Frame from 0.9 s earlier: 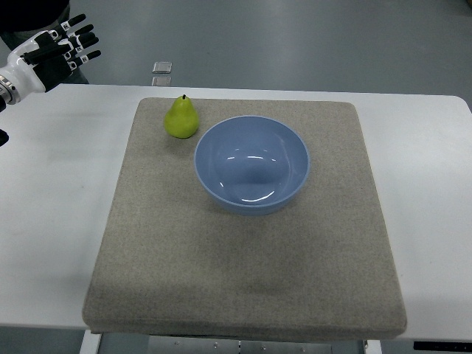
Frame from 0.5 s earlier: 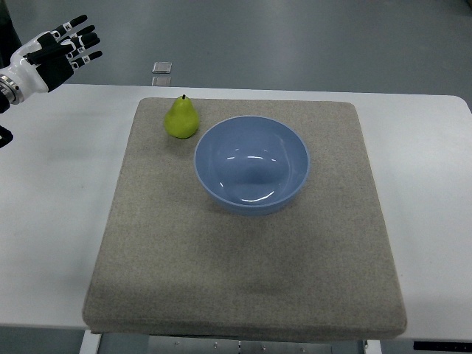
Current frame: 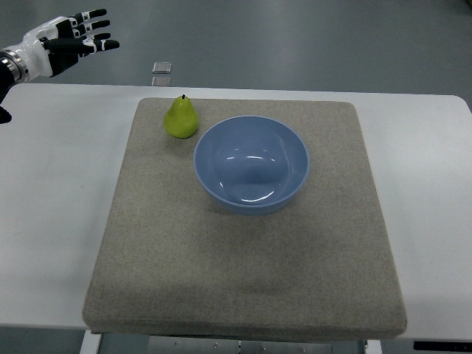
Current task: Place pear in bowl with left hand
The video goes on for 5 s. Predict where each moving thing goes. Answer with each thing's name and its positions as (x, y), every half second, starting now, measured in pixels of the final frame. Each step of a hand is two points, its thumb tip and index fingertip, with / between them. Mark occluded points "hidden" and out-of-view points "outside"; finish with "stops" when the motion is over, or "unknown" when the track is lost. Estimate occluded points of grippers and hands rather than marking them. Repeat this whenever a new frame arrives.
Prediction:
green pear: (181, 119) (181, 120) (181, 121) (182, 119) (183, 111) (201, 113) (226, 133) (242, 158) (242, 169) (247, 174) (257, 173)
black and white robot hand: (118, 44)/(105, 12) (138, 80)/(139, 43) (159, 115)/(174, 74) (176, 142)/(201, 100) (183, 132)/(201, 104) (197, 138)/(225, 109) (216, 159)/(253, 132) (230, 173)/(269, 144) (230, 134)/(274, 78) (199, 88)/(232, 32) (136, 36)/(139, 9)

